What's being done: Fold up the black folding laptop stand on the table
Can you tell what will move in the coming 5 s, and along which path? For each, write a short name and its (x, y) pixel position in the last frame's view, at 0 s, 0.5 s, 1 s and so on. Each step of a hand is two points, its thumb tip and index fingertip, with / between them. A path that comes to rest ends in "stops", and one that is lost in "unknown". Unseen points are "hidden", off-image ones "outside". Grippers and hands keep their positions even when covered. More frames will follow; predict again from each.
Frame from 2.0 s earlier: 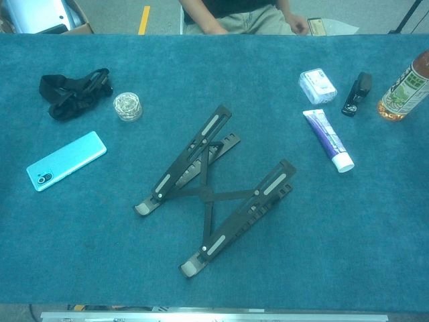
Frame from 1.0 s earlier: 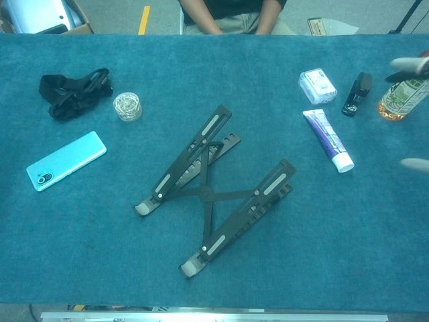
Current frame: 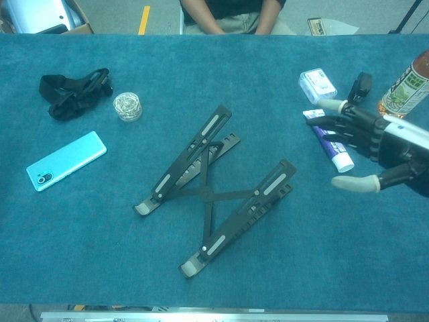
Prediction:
black folding laptop stand: (212, 190) (212, 190) (212, 190) (211, 190) (205, 192) (198, 194) (193, 196) (191, 199) stops
right robot hand: (332, 182)/(318, 103) (305, 198)/(292, 123) (292, 205)/(278, 127) (280, 211)/(264, 130) (251, 225)/(228, 131) (194, 245)/(172, 136) (147, 264)/(130, 145) (138, 277)/(119, 157) (158, 276)/(128, 160) (167, 278)/(132, 166) (165, 279)/(122, 173)

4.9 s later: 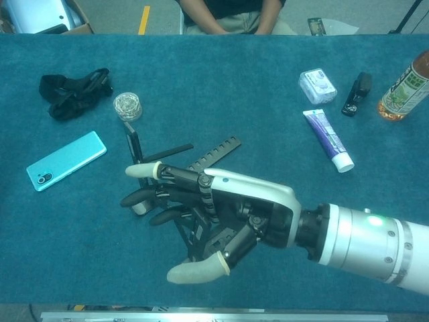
right robot hand: (168, 276)/(126, 171) (153, 287)/(108, 181) (140, 304)/(94, 193) (146, 286)/(103, 177) (190, 274)/(143, 174) (204, 282)/(159, 190) (206, 293)/(163, 204) (220, 277)/(174, 188) (221, 274)/(176, 208) (224, 264)/(181, 211) (223, 269)/(182, 219)

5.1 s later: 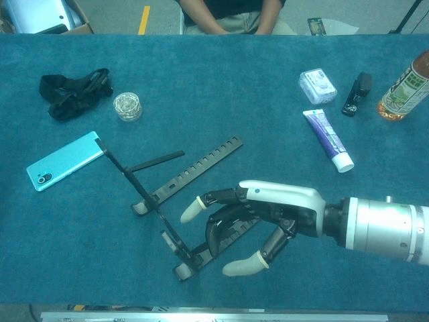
right robot hand: (223, 271)/(182, 221) (222, 272)/(182, 224) (215, 277)/(178, 229) (209, 280)/(173, 233) (208, 285)/(173, 238) (214, 290)/(180, 242) (220, 264)/(184, 215) (202, 191)/(179, 115) (165, 187)/(151, 122) (149, 200)/(138, 140) (143, 204)/(135, 147)

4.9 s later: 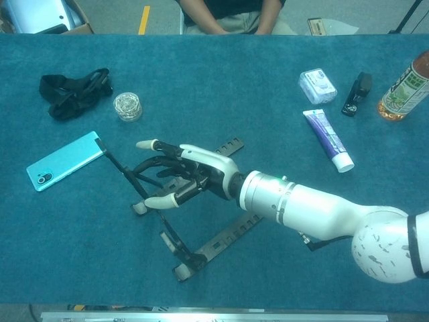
black folding laptop stand: (188, 207) (187, 208) (188, 208) (188, 208) (188, 208) (188, 208) (188, 208) (188, 208) (188, 208) (198, 202) (206, 204)
right robot hand: (145, 203)/(137, 145) (135, 211)/(129, 154) (154, 195)/(143, 134) (167, 187)/(150, 119) (220, 152)/(193, 70) (287, 139)/(259, 55) (326, 111)/(306, 10) (326, 111)/(310, 13) (330, 103)/(320, 7) (340, 99)/(332, 2) (342, 99)/(336, 1)
left robot hand: outside outside outside outside outside outside (7, 186)/(32, 118) (60, 187)/(85, 122) (114, 182)/(139, 119) (152, 158)/(170, 102) (149, 163)/(168, 106)

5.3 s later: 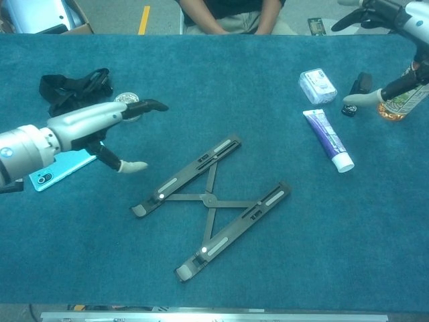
black folding laptop stand: (210, 205) (210, 205) (210, 205) (210, 205) (210, 205) (201, 198) (191, 191) stops
right robot hand: (343, 100)/(338, 1) (335, 146)/(305, 52) (308, 201)/(260, 129) (294, 218)/(245, 159) (275, 213)/(231, 157) (262, 196)/(222, 138) (249, 180)/(212, 121) (250, 182)/(210, 123) (252, 189)/(208, 130) (247, 195)/(202, 139) (243, 197)/(198, 141)
left robot hand: (147, 165)/(168, 108) (106, 166)/(129, 103) (86, 162)/(106, 97) (82, 164)/(102, 99) (74, 161)/(94, 98) (72, 159)/(93, 97) (87, 162)/(116, 107) (119, 169)/(155, 123) (147, 175)/(187, 135) (144, 169)/(183, 131) (139, 167)/(177, 130)

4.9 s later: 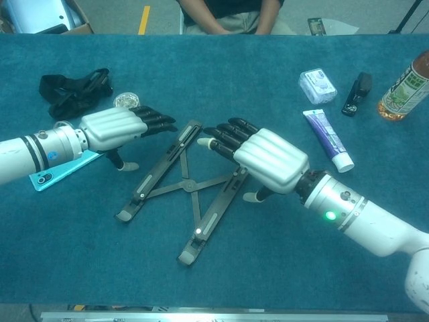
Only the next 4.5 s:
black folding laptop stand: (188, 189) (188, 189) (186, 189) (183, 187) (181, 186) (177, 184) stops
right robot hand: (243, 197)/(198, 141) (242, 198)/(197, 143) (234, 197)/(189, 143) (228, 196)/(182, 141) (221, 193)/(176, 138) (210, 189)/(166, 134) (205, 184)/(161, 127) (218, 185)/(169, 125) (232, 191)/(175, 136) (227, 195)/(164, 153)
left robot hand: (139, 166)/(177, 129) (140, 169)/(178, 131) (141, 171)/(178, 132) (142, 174)/(180, 135) (143, 176)/(180, 137) (143, 178)/(176, 137) (140, 173)/(172, 131) (127, 152)/(154, 102) (81, 123)/(92, 61) (40, 111)/(39, 43)

